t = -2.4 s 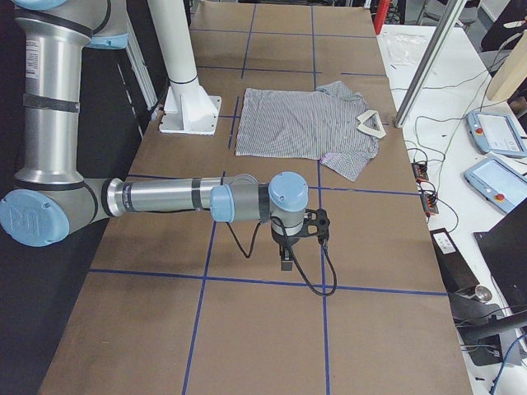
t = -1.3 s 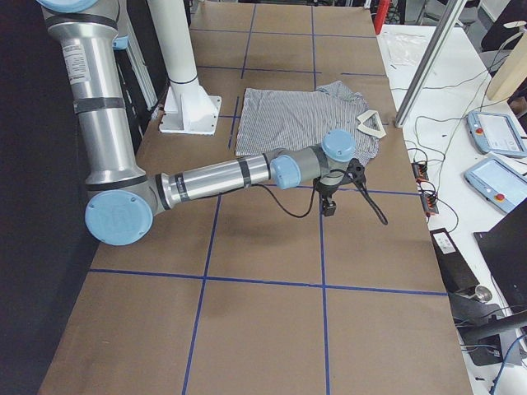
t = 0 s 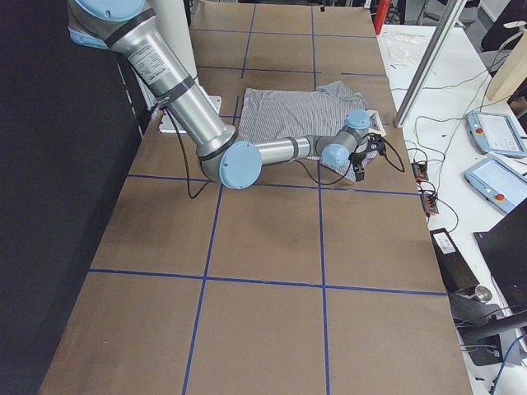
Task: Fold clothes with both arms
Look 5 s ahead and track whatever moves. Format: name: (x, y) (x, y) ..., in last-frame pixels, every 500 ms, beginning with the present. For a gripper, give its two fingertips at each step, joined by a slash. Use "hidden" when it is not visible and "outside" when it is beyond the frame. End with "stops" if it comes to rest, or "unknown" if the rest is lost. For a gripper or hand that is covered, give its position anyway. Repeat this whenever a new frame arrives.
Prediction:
robot's left gripper: (328, 7)/(322, 13) (328, 6)/(323, 12) (329, 6)/(323, 12) (329, 6)/(323, 12) (329, 5)/(324, 12) (330, 5)/(324, 12) (330, 5)/(325, 11) (331, 5)/(327, 11) (336, 18)/(334, 25) (335, 47)/(337, 54) (337, 68)/(340, 75)
robot's right gripper: (353, 163)/(358, 180) (350, 169)/(355, 184) (349, 172)/(353, 186) (350, 174)/(352, 181) (353, 161)/(353, 162) (344, 137)/(344, 137) (341, 131)/(341, 132) (343, 124)/(345, 133) (346, 113)/(349, 128) (336, 112)/(337, 127) (324, 117)/(326, 134)

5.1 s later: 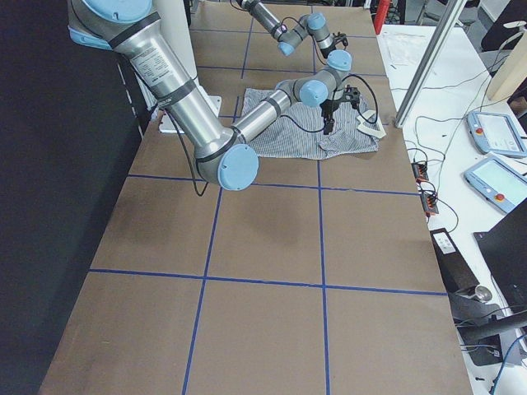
robot's left gripper: (337, 69)/(339, 77) (337, 76)/(340, 85) (339, 78)/(341, 86) (340, 81)/(342, 86) (341, 81)/(342, 86) (340, 78)/(342, 87) (340, 78)/(342, 87) (341, 82)/(342, 86) (345, 82)/(345, 82) (342, 96)/(342, 96) (344, 106)/(344, 107)

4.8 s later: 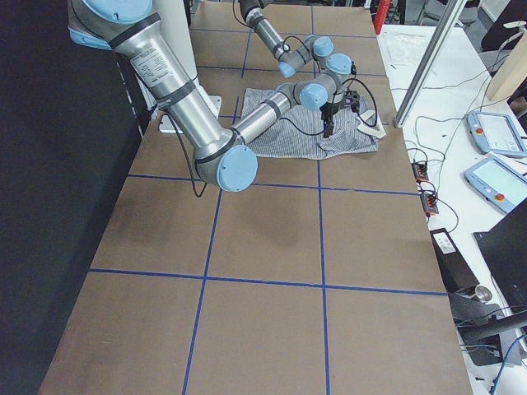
robot's left gripper: (343, 105)/(343, 105) (345, 106)/(346, 107) (334, 100)/(338, 107) (316, 75)/(317, 83) (310, 65)/(311, 73) (310, 64)/(311, 72) (310, 64)/(311, 72) (310, 64)/(310, 72) (310, 64)/(310, 72) (295, 74)/(297, 81) (264, 82)/(269, 89)
robot's right gripper: (323, 121)/(325, 137) (323, 121)/(325, 137) (318, 124)/(319, 141) (284, 128)/(282, 144) (256, 136)/(251, 151) (248, 144)/(242, 159) (246, 148)/(242, 160) (243, 152)/(241, 157) (241, 153)/(241, 153) (241, 146)/(241, 146) (243, 139)/(243, 139)

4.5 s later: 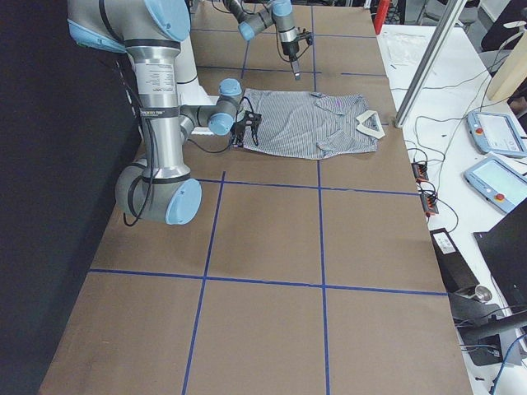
striped polo shirt: (307, 123) (308, 123) (308, 123) (308, 123) (308, 123) (308, 123) (306, 123) (299, 122) (293, 122) (291, 122) (299, 121)
robot's left gripper: (294, 74)/(297, 82) (264, 82)/(268, 89) (250, 84)/(255, 92) (246, 85)/(251, 93) (244, 88)/(247, 95) (245, 91)/(246, 92) (245, 90)/(245, 90) (242, 82)/(242, 82) (223, 77)/(223, 77) (233, 71)/(234, 71) (263, 62)/(263, 62)
robot's right gripper: (241, 146)/(241, 146) (243, 139)/(243, 139) (244, 137)/(244, 137) (245, 137)/(245, 137) (245, 137)/(245, 138) (245, 138)/(245, 138) (245, 137)/(245, 137) (240, 130)/(240, 130) (221, 122)/(221, 122) (234, 121)/(234, 121) (280, 124)/(280, 124)

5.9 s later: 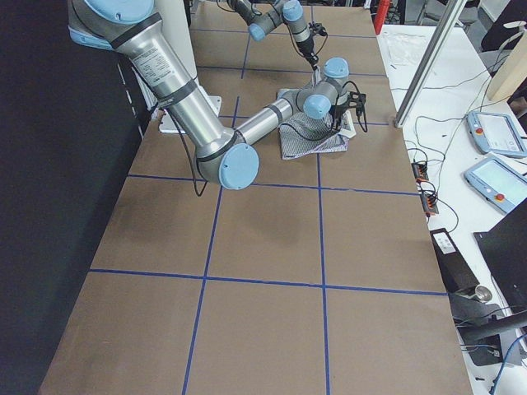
striped polo shirt: (315, 121) (315, 122) (315, 123) (315, 123) (315, 123) (315, 123) (315, 123) (315, 123) (307, 126) (289, 134) (271, 142)
robot's left gripper: (315, 70)/(315, 70) (322, 76)/(322, 76) (321, 75)/(325, 78) (318, 71)/(326, 78) (316, 70)/(323, 77) stops
robot's right gripper: (338, 130)/(338, 130) (342, 135)/(342, 135) (342, 133)/(341, 135) (340, 126)/(338, 141) (313, 131)/(310, 148) (295, 141)/(292, 157) (291, 147)/(289, 158) (290, 151)/(289, 155) (284, 155)/(284, 155) (261, 158)/(261, 158) (223, 160)/(223, 160)

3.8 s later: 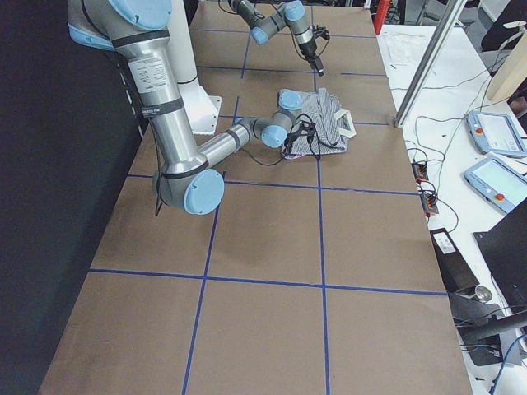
striped polo shirt: (315, 123) (296, 131) (278, 139) (267, 144) stops
robot's left gripper: (314, 70)/(321, 77) (314, 70)/(321, 77) (314, 70)/(321, 76) (313, 70)/(319, 77) (307, 72)/(314, 78) (294, 75)/(299, 81) (262, 90)/(270, 97) (257, 99)/(266, 107) (258, 102)/(267, 109) (258, 104)/(265, 110) (261, 107)/(262, 108)
robot's right gripper: (288, 153)/(288, 154) (272, 158)/(272, 158) (238, 159)/(238, 159) (209, 158)/(209, 159) (213, 145)/(212, 159) (238, 130)/(237, 148) (262, 129)/(264, 147) (273, 125)/(275, 143) stops

